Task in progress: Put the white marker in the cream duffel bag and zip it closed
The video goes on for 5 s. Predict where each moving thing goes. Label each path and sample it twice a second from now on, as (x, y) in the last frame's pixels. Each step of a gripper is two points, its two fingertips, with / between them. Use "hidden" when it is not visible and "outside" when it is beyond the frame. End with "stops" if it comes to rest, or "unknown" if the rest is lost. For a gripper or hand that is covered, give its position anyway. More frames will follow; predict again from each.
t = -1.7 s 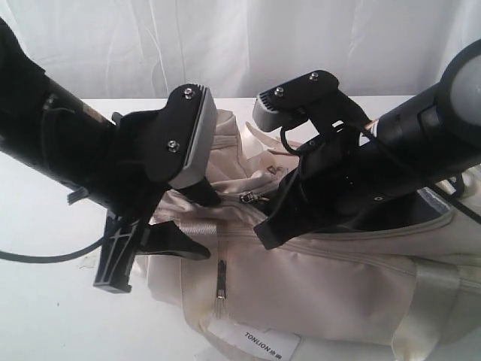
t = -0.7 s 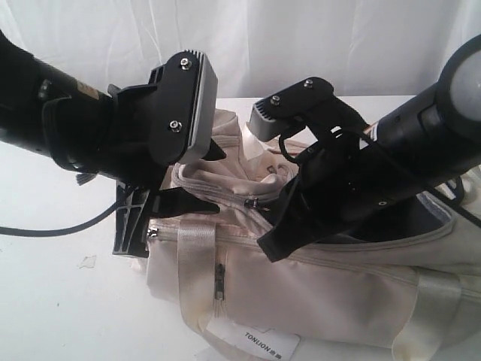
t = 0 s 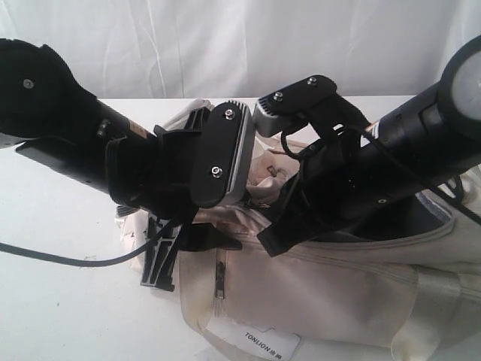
robot's left gripper: (209, 111)/(215, 163) (211, 108)/(217, 154) (211, 108)/(218, 154) (211, 112)/(218, 157) (211, 113)/(218, 159) (210, 116)/(217, 161) (211, 116)/(218, 161) (212, 111)/(220, 156) (212, 111)/(220, 157) (212, 107)/(220, 153) (212, 107)/(220, 152)
robot's right gripper: (267, 225)/(269, 223) (281, 212)/(282, 210) (297, 210)/(299, 207) (287, 217)/(294, 206) (284, 213)/(286, 209) (269, 249)/(283, 231) (263, 244)/(274, 231) (270, 213)/(281, 200) (287, 239)/(297, 226) (269, 263)/(283, 245) (246, 273)/(264, 251)

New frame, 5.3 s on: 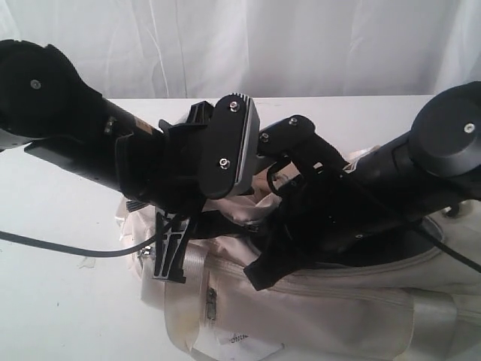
cream duffel bag: (308, 245) (310, 244) (313, 243) (314, 242) (316, 241) (316, 233) (316, 230) (316, 229) stops
robot's left gripper: (212, 105)/(220, 150) (212, 105)/(221, 150) (212, 105)/(221, 150) (216, 125)/(219, 136) (214, 124)/(217, 135) (213, 121)/(216, 133) (212, 129)/(215, 141) (212, 98)/(223, 140) (300, 68)/(319, 123) (349, 71)/(371, 120) (364, 86)/(374, 107)
robot's right gripper: (245, 255)/(252, 248) (275, 240)/(282, 234) (285, 232)/(287, 230) (289, 229)/(290, 227) (362, 235)/(364, 233) (464, 188)/(466, 186) outside outside (463, 175)/(466, 174) (455, 179)/(457, 177) (468, 176)/(471, 174)

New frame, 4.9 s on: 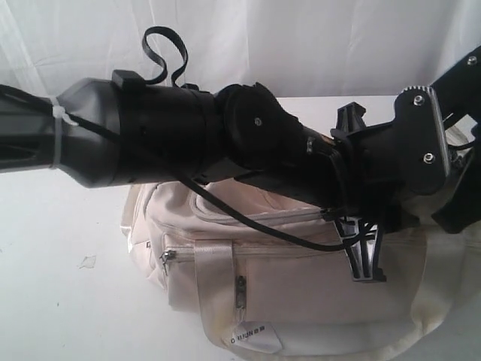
cream duffel bag: (313, 227) (312, 226) (310, 223) (307, 218) (301, 214) (299, 229) stops
robot's left gripper: (360, 80)/(379, 121) (370, 99)/(374, 106) (366, 102)/(369, 109) (356, 93)/(359, 100) (351, 85)/(355, 93) (355, 129)/(360, 143) (349, 85)/(371, 128) outside/(197, 0) (33, 28)/(58, 37) outside/(12, 97) outside
robot's right gripper: (463, 175)/(465, 173) (473, 169)/(475, 167) (469, 143)/(471, 141) (462, 114)/(464, 111) (441, 93)/(443, 91) (426, 100)/(439, 89) (449, 71)/outside (464, 66)/outside outside outside (477, 237)/(477, 237)

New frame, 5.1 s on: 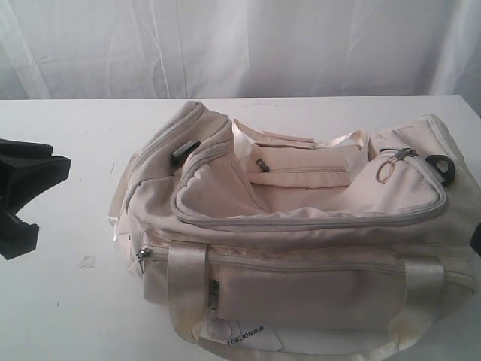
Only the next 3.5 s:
robot's right gripper: (477, 237)/(477, 237) outside outside outside stops

